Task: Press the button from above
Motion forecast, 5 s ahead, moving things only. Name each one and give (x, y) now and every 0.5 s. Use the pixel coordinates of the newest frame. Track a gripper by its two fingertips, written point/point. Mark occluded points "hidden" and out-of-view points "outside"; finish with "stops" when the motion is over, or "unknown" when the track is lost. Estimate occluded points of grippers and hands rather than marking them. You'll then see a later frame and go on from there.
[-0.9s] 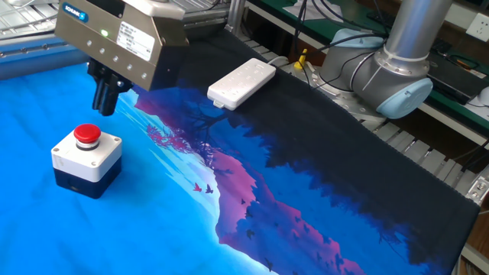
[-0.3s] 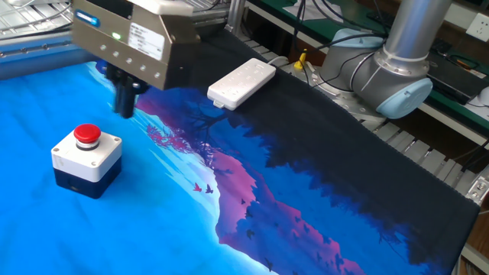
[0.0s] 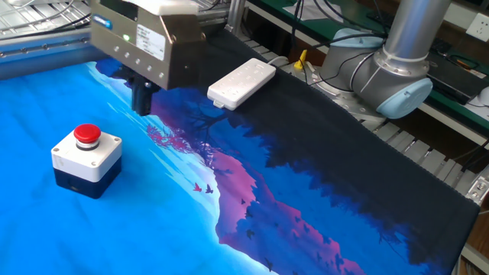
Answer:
gripper: (145, 113)/(142, 111) (148, 106)/(145, 104) (135, 104)/(133, 101) (118, 111)/(116, 108) (103, 111)/(101, 109) (92, 116)/(90, 113) (83, 126)/(81, 123) (83, 133)/(81, 130) (86, 132)/(84, 129) (88, 136)/(86, 133) (87, 139)/(85, 136)

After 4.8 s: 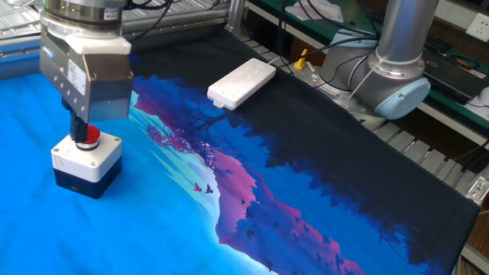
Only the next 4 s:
red push button box: (87, 162) (87, 162) (106, 151) (120, 143) stops
gripper: (87, 139)/(85, 136) (90, 135)/(88, 132) (89, 139)/(87, 136) (88, 141)/(86, 139) (107, 102)/(105, 99) (117, 86)/(115, 84) (126, 94)/(123, 92) (137, 97)/(135, 95) (150, 91)/(148, 89)

